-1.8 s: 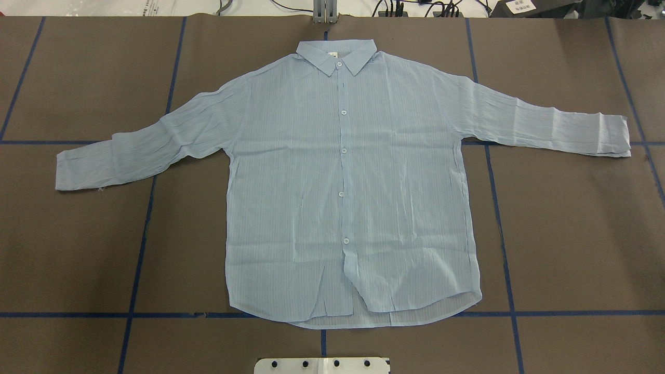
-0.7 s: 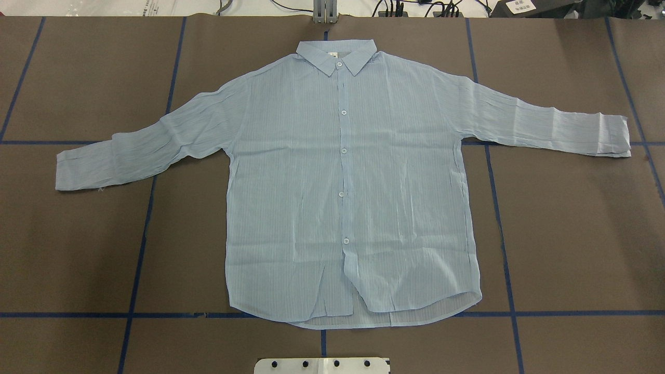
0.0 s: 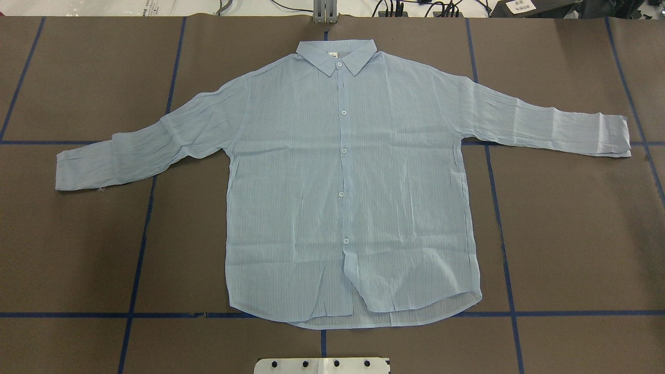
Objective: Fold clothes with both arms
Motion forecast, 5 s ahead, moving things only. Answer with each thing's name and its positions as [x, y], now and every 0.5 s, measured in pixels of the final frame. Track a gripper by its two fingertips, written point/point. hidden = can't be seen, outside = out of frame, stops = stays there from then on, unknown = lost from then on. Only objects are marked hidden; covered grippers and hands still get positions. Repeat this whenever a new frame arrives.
robot's right gripper: outside [652, 142]/outside [626, 143]/[656, 138] [620, 145]/[650, 140] [621, 147]/[648, 143] [620, 148]/[644, 144] [619, 151]/[643, 148] [620, 153]/[639, 150] [622, 152]/[635, 151] [625, 149]/[626, 149] [614, 129]/[614, 129]

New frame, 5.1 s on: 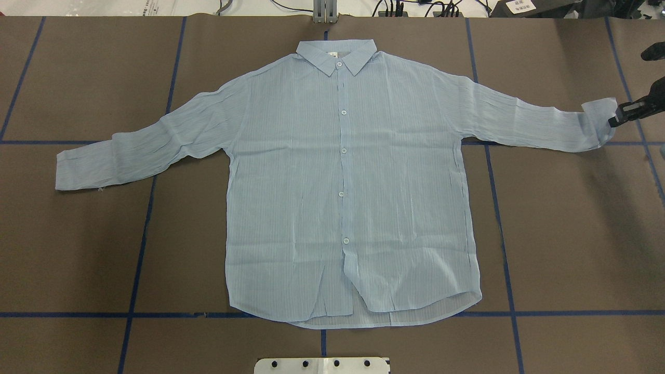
light blue button-up shirt: [342, 181] [336, 180] [329, 181] [322, 182] stops
robot's left gripper: outside outside outside outside outside outside outside outside [31, 146]/[63, 141] [53, 164]/[85, 156] [54, 171]/[87, 163]
robot's right gripper: [612, 123]/[612, 123] [579, 81]/[579, 81] [449, 62]/[449, 62] [339, 71]/[339, 71] [303, 85]/[303, 85] [281, 108]/[288, 107] [255, 115]/[289, 111] [284, 111]/[323, 109] [371, 109]/[411, 106] [428, 114]/[467, 109] [431, 113]/[470, 108]

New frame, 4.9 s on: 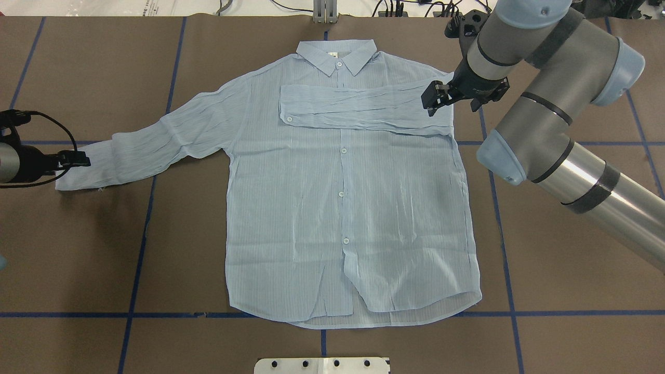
robot's left gripper: [54, 170]/[87, 162] [50, 174]/[83, 167] [45, 179]/[75, 172] [47, 179]/[71, 173] [52, 177]/[69, 174] [58, 175]/[66, 173] [56, 176]/[64, 174] [45, 178]/[71, 173] [47, 179]/[71, 173] [55, 177]/[64, 175] [62, 173]/[62, 173]

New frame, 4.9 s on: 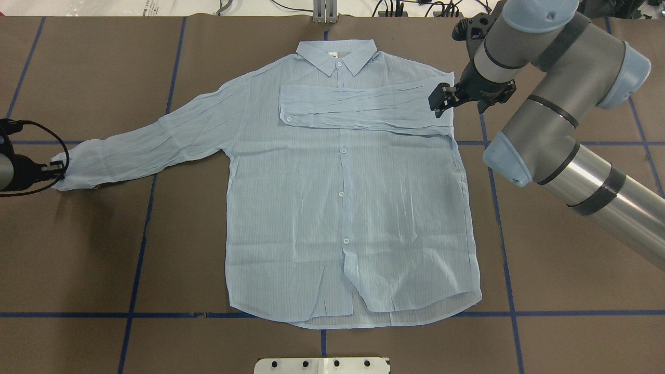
light blue button-up shirt: [321, 183] [323, 183] [329, 183] [338, 184] [346, 185] stops
robot's left gripper: [61, 174]/[61, 174] [72, 160]/[73, 160] [132, 113]/[133, 113] [202, 61]/[203, 61] [260, 25]/[260, 25] [278, 10]/[279, 10] [297, 28]/[297, 28] [340, 64]/[340, 63] [377, 116]/[378, 115] [367, 147]/[399, 133] [320, 140]/[356, 127]
robot's right gripper: [438, 114]/[477, 110] [441, 117]/[481, 112] [465, 132]/[505, 128] [503, 147]/[544, 142] [512, 148]/[553, 143] [513, 149]/[554, 144] [513, 150]/[554, 145] [513, 151]/[554, 146] [512, 150]/[553, 145] [507, 147]/[548, 143] [476, 157]/[516, 158]

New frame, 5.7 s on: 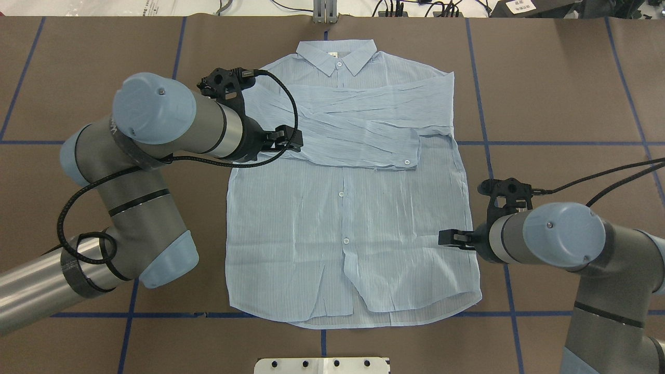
robot's left gripper: [258, 154]/[297, 146] [254, 156]/[293, 149] [256, 156]/[295, 148] [256, 156]/[296, 148] [256, 156]/[296, 149] [256, 155]/[295, 148] [256, 154]/[295, 147] [254, 154]/[292, 147] [232, 185]/[270, 177] [219, 261]/[258, 253] [226, 290]/[260, 282]
robot's right gripper: [447, 240]/[487, 245] [449, 269]/[490, 274] [451, 282]/[490, 286] [456, 287]/[492, 291] [461, 290]/[487, 293] [465, 289]/[485, 291] [473, 289]/[483, 290] [475, 287]/[475, 288] [465, 276]/[466, 276] [456, 268]/[456, 269] [456, 262]/[457, 262]

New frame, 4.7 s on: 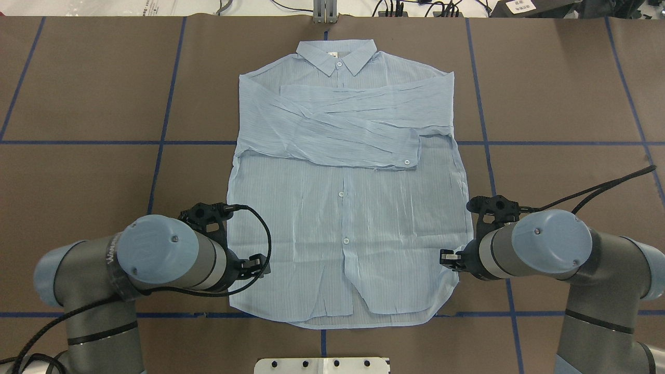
light blue button-up shirt: [348, 187] [348, 187] [348, 187] [348, 187] [348, 187] [348, 187] [347, 185] [347, 179] stops
robot's left gripper: [223, 279]/[260, 271] [224, 289]/[257, 282] [225, 288]/[251, 282] [226, 288]/[249, 284] [230, 288]/[246, 285] [233, 287]/[241, 286] [238, 282]/[238, 282] [231, 264]/[231, 264] [226, 257]/[226, 257] [231, 264]/[231, 264] [226, 268]/[226, 268]
robot's right gripper: [455, 266]/[455, 266] [457, 261]/[458, 261] [459, 256]/[459, 256] [460, 256]/[461, 256] [462, 255]/[462, 255] [462, 253]/[462, 253] [463, 245]/[464, 245] [467, 235]/[467, 235] [472, 223]/[472, 223] [475, 219]/[475, 219] [483, 209]/[484, 209]

